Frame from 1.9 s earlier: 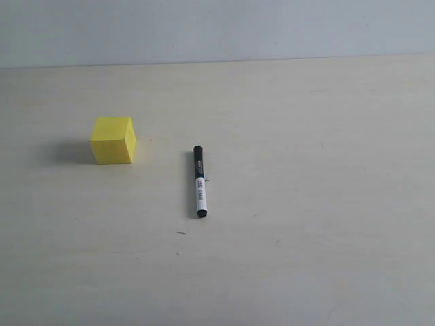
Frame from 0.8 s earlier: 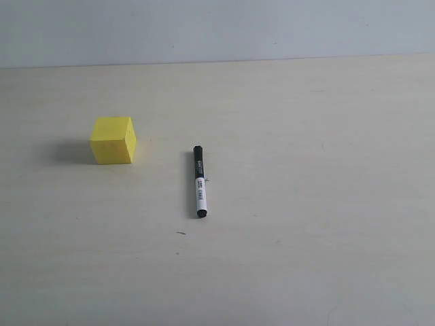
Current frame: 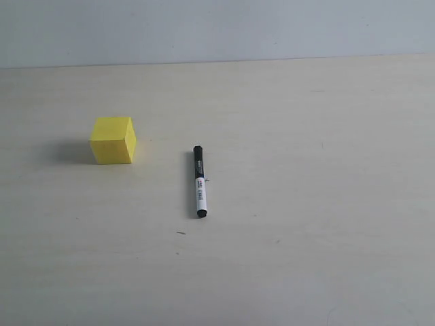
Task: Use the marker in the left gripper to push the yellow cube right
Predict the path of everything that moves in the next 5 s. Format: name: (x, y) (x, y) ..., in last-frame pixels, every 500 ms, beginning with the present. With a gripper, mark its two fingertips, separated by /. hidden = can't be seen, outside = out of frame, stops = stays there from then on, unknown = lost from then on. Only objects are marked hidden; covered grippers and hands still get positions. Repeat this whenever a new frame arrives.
black and white marker: (200, 181) (200, 181) (200, 181) (200, 181) (200, 181) (200, 181) (200, 181) (200, 181) (200, 181) (195, 181) (179, 136)
robot's left gripper: outside outside outside outside (73, 85)/(74, 85) (188, 143)/(188, 143) (206, 182)/(207, 182) (188, 182)/(225, 181) (182, 197)/(217, 197) (184, 200)/(211, 200) (177, 187)/(190, 191)

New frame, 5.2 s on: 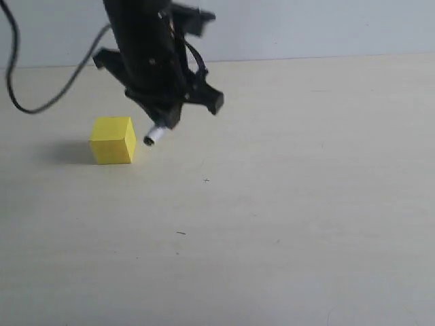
black and white marker: (171, 113) (3, 39) (9, 80) (15, 121) (25, 138) (38, 139) (28, 140) (36, 144) (54, 146) (87, 141) (109, 141)
yellow cube: (113, 140) (113, 140) (113, 140) (113, 140) (113, 140) (113, 140) (113, 140) (129, 140) (151, 140) (177, 138) (196, 137)
robot's left gripper: (157, 112)/(170, 118) outside outside outside (12, 151)/(9, 161) (26, 136)/(23, 145) (13, 141)/(10, 151) (43, 147)/(39, 157) (45, 144)/(41, 154) (91, 142)/(88, 152) (97, 139)/(94, 149)

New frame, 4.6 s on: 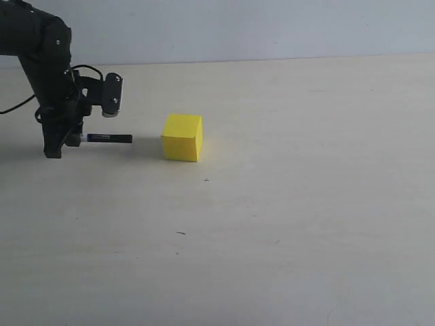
black and white marker: (90, 138) (115, 143) (138, 143) (155, 134) (162, 130) (142, 129) (130, 123) (149, 116) (170, 110) (216, 122) (238, 131)
yellow cube: (182, 137) (201, 137) (217, 136) (226, 132) (230, 130) (230, 130) (239, 129) (257, 128) (276, 127) (295, 129) (308, 131)
robot's left gripper: (76, 137)/(74, 147) (125, 139)/(123, 149) (114, 146)/(111, 156) (157, 128)/(155, 138) (147, 131)/(146, 141) (137, 127)/(135, 137) (90, 124)/(90, 134) (132, 121)/(131, 131) (157, 107)/(156, 118) (195, 118)/(194, 128) (222, 128)/(222, 139)

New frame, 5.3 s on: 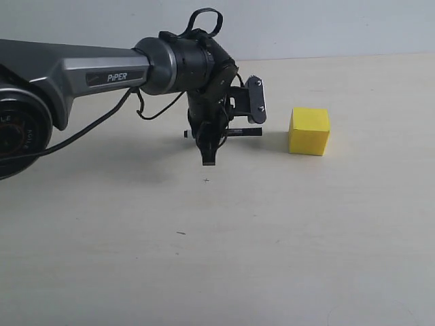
black and white marker: (224, 133) (239, 131) (255, 128) (257, 132) (228, 139) (225, 141) (216, 139) (215, 134) (211, 140) (200, 157) (199, 167)
yellow cube: (309, 131) (314, 131) (320, 131) stops
robot's left gripper: (210, 131)/(211, 141) (247, 140)/(246, 150) (236, 133)/(237, 143) (241, 131)/(242, 142) (212, 140)/(215, 150) (210, 150)/(218, 158) (203, 153)/(214, 158) (210, 151)/(224, 150) (205, 169)/(218, 168) (198, 172)/(211, 170) (197, 183)/(210, 181)

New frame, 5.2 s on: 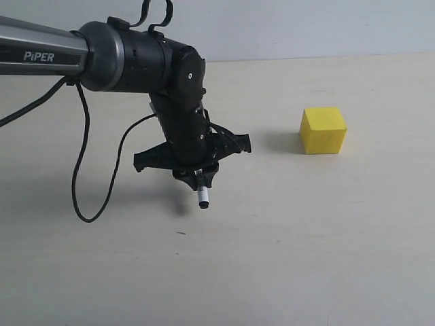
robot's left gripper: (196, 188)/(209, 186) (200, 183)/(213, 181) (201, 193)/(213, 190) (192, 196)/(222, 190) (198, 135)/(226, 137) (208, 89)/(208, 90) (74, 21)/(75, 21) outside outside outside outside

